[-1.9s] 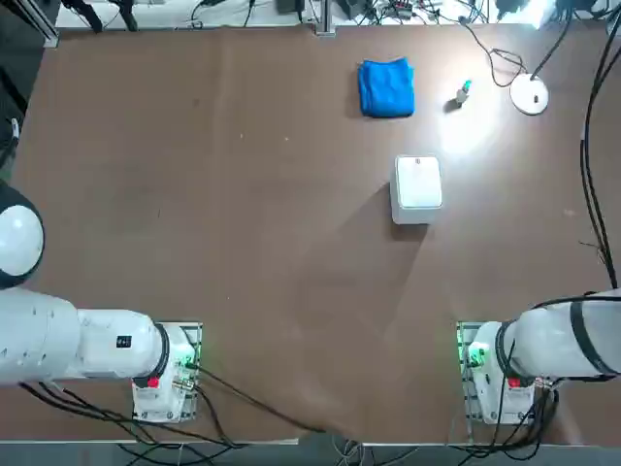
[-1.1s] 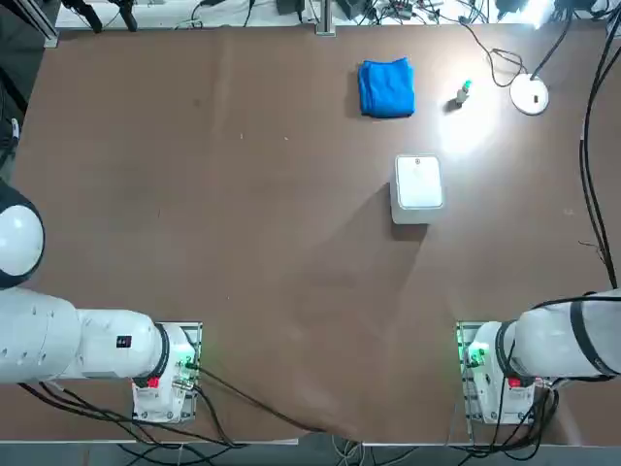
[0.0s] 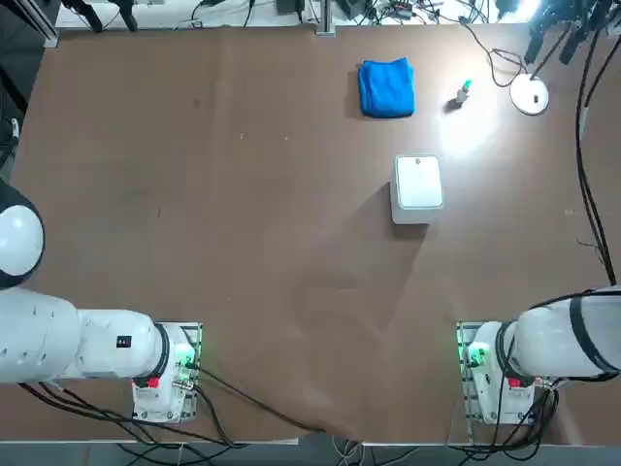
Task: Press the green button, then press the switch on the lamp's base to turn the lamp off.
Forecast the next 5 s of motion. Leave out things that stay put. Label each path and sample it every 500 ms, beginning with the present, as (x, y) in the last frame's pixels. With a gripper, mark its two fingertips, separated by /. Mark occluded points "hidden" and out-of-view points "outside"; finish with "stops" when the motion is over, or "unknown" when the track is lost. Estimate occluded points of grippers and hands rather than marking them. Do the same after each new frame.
right gripper: (528, 62)/(564, 63) (517, 60)/(547, 53) (506, 64)/(513, 62) (491, 66)/(497, 65) (476, 68)/(481, 68) (469, 73)/(474, 73) (466, 76)/(470, 76) (463, 80)/(468, 80) stops

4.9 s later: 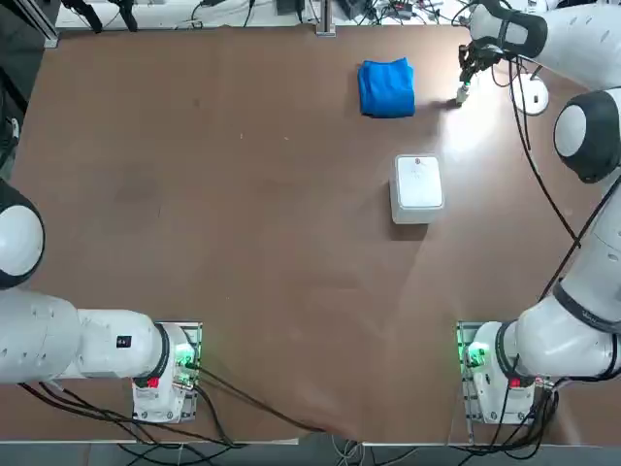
right gripper: (462, 82)/(467, 82) (462, 82)/(467, 82) (462, 81)/(467, 81) (463, 82)/(468, 82) (466, 72)/(471, 73) (481, 70)/(487, 71) (507, 85)/(513, 86) (534, 101)/(540, 102) (540, 109)/(545, 110) stops

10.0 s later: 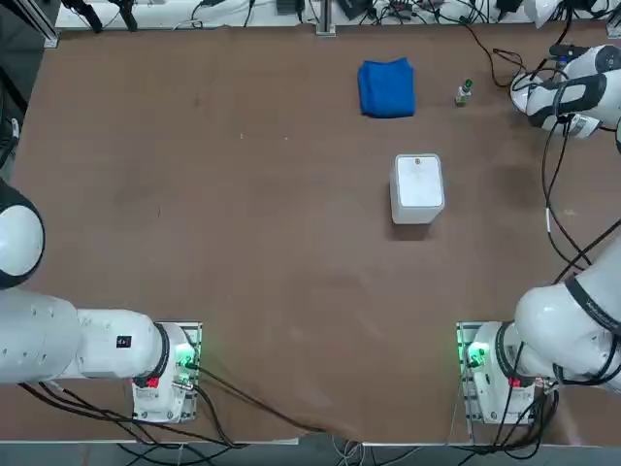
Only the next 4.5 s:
right gripper: (533, 103)/(538, 104) (535, 100)/(540, 101) (536, 101)/(540, 103) (535, 114)/(543, 115) (531, 90)/(559, 90) (543, 42)/(580, 39) (527, 37)/(563, 34) (518, 38)/(554, 33) (519, 42)/(555, 36) (519, 44)/(556, 38)

